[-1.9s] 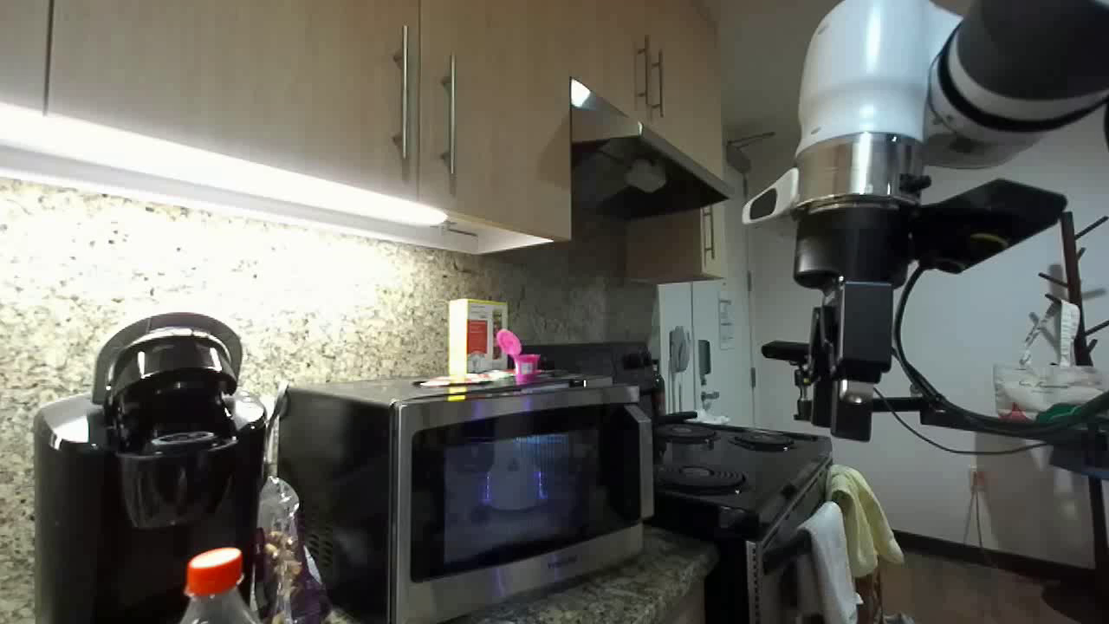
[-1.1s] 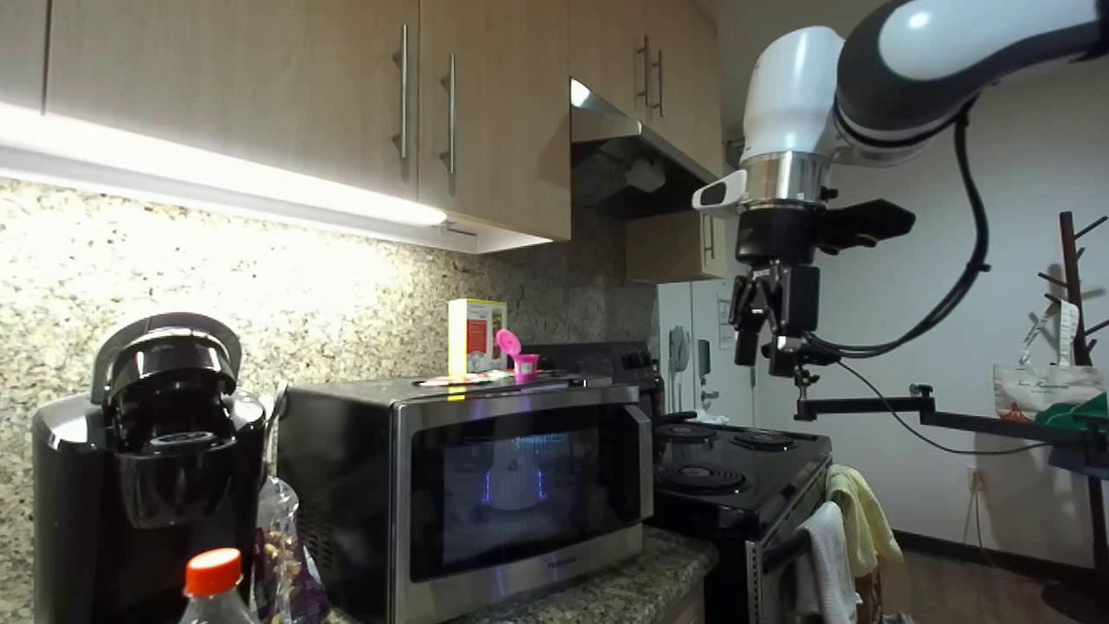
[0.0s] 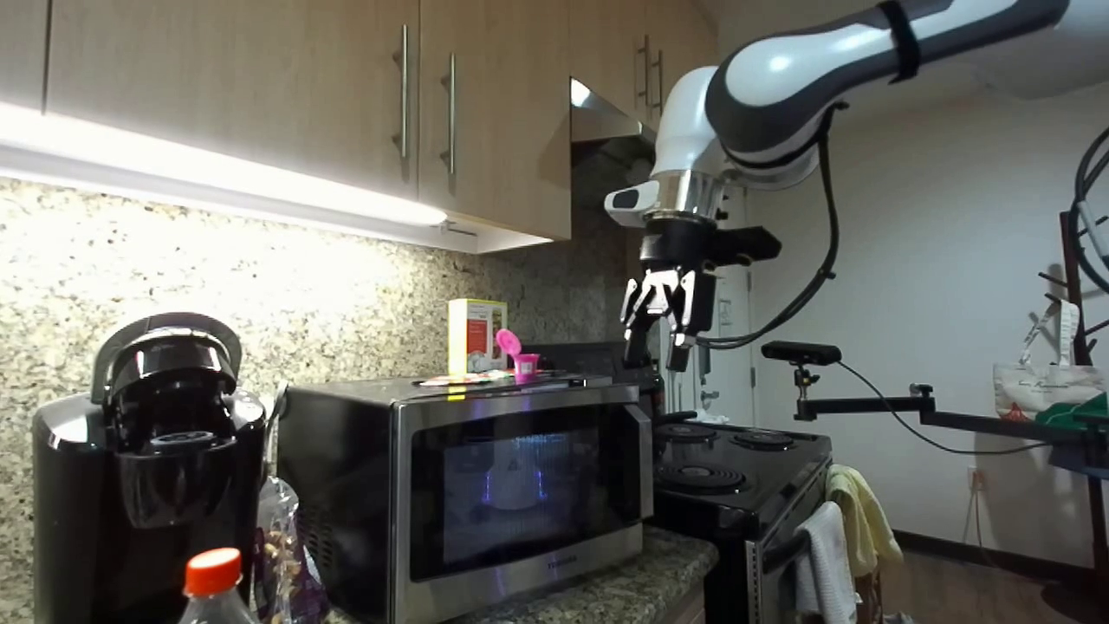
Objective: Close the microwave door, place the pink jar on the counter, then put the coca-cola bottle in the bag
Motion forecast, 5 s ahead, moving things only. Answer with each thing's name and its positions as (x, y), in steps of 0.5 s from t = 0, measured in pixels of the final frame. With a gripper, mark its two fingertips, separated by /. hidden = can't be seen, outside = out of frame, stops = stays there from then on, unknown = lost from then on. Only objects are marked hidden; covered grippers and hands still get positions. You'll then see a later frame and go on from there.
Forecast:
gripper: (638, 362)/(676, 371) (602, 397)/(631, 404) (605, 428)/(627, 428) (606, 430)/(607, 432) (588, 409)/(576, 414) (567, 394)/(553, 404) (545, 387)/(527, 402) (550, 357)/(543, 368) (586, 311)/(583, 315) (584, 320)/(584, 323) (583, 313)/(594, 312)

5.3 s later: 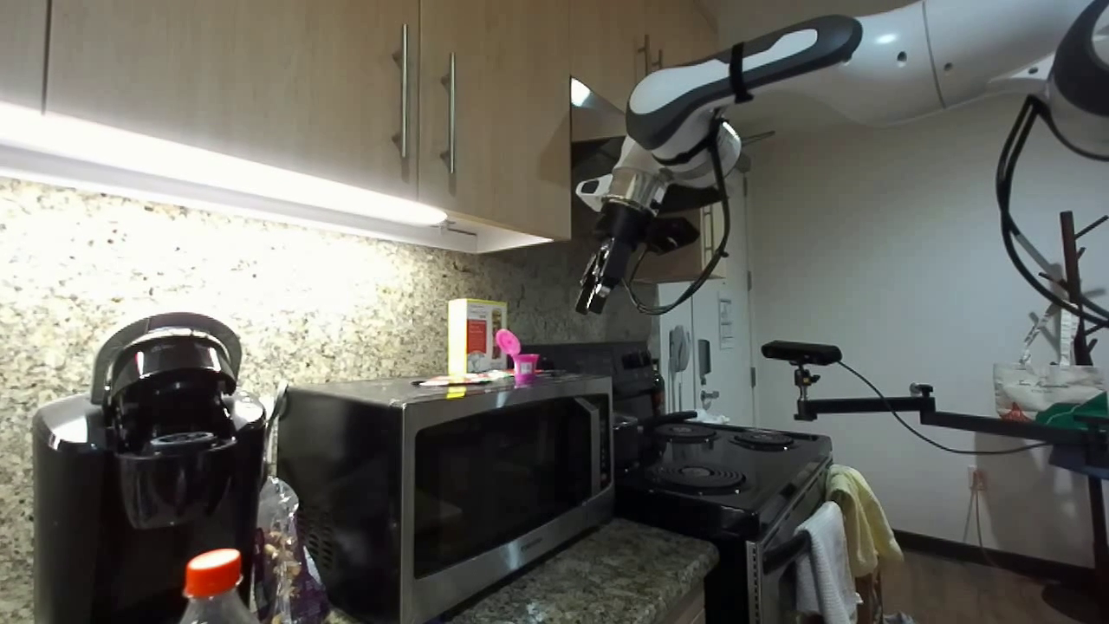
pink jar with flip lid: (522, 362) (522, 362) (522, 362) (522, 362) (522, 362) (522, 362) (522, 362) (521, 361) (516, 343) (487, 327) (475, 328)
gripper: (581, 315)/(592, 314) (578, 313)/(591, 314) (561, 327)/(581, 329) (539, 333)/(560, 340) (521, 345)/(544, 355) (523, 358)/(545, 368) (527, 370)/(541, 377) (530, 374)/(533, 375) (527, 360)/(529, 361) (500, 344)/(503, 344) (486, 339)/(489, 340)

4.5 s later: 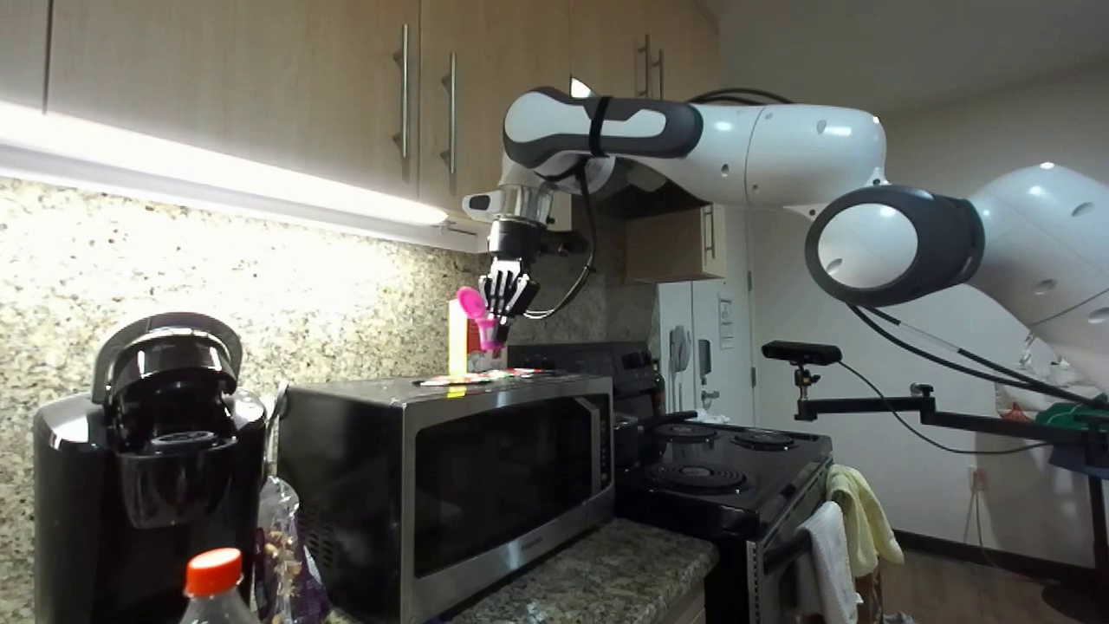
pink jar with flip lid: (485, 326) (474, 328) (454, 335) (376, 384) (318, 442) (318, 458) (310, 518) hidden hidden hidden hidden
coca-cola bottle with red cap: (217, 600) (217, 600) (217, 600) (217, 600) (217, 600) (217, 600) (201, 603) (157, 611) (173, 608) (189, 605) (199, 604)
gripper: (498, 343)/(501, 343) (486, 340)/(489, 340) (469, 353)/(472, 353) (389, 402)/(394, 403) (343, 463)/(350, 464) (348, 465)/(355, 466) (327, 565)/(334, 565) outside outside outside outside

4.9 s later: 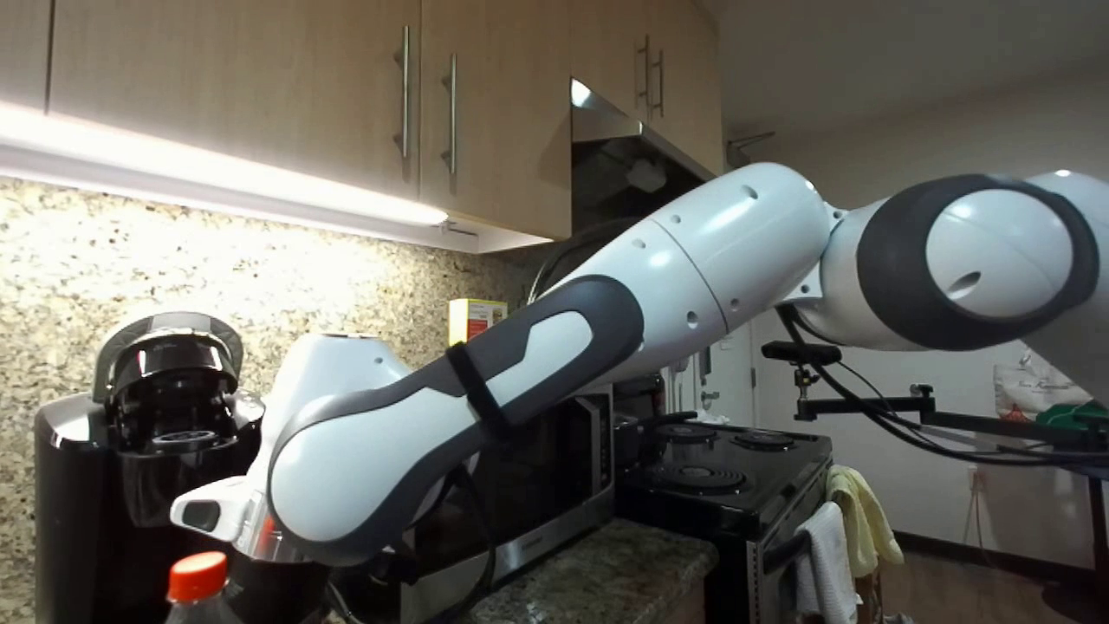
coca-cola bottle with red cap: (201, 603) (195, 604) (167, 609) (147, 613) (204, 605) (204, 605) (204, 605) (201, 605) (193, 605) (185, 608) (229, 608)
gripper: outside outside outside (241, 578)/outside (270, 572)/outside (253, 570)/outside (223, 528)/(273, 589) (198, 503)/(266, 556) (148, 547)/(226, 589) (145, 592)/(186, 611) (162, 584)/(220, 611)

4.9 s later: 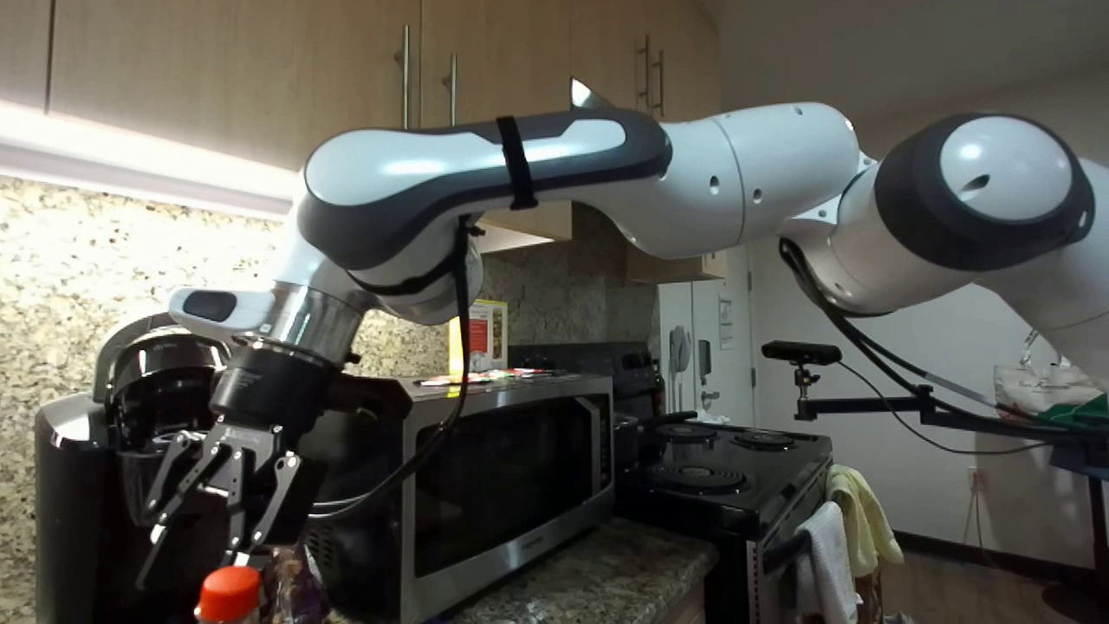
coca-cola bottle with red cap: (229, 608) (229, 604) (229, 599) (226, 601) (227, 601) (225, 602) (218, 607) (210, 612) stops
gripper: (157, 591)/(215, 616) (194, 543)/(239, 573) (245, 561)/(274, 584) (252, 608)/outside (225, 607)/outside (228, 604)/(255, 622) (236, 618)/outside (231, 611)/outside (229, 602)/outside (235, 597)/(270, 620) (245, 616)/outside

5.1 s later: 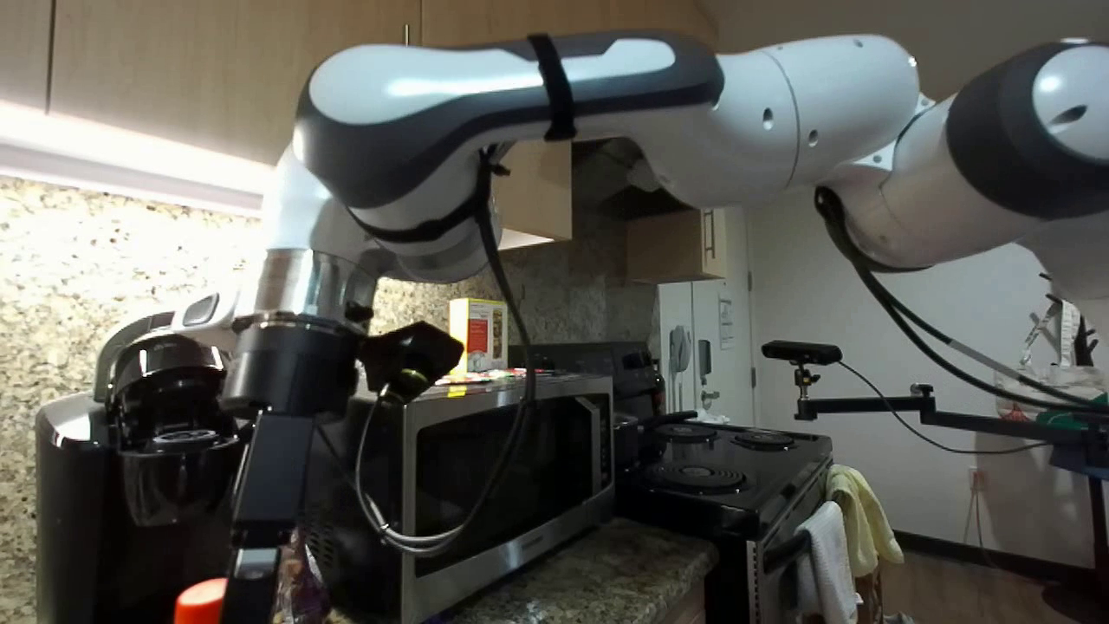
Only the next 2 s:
gripper: (245, 614)/outside (286, 546)/(234, 567) outside outside outside

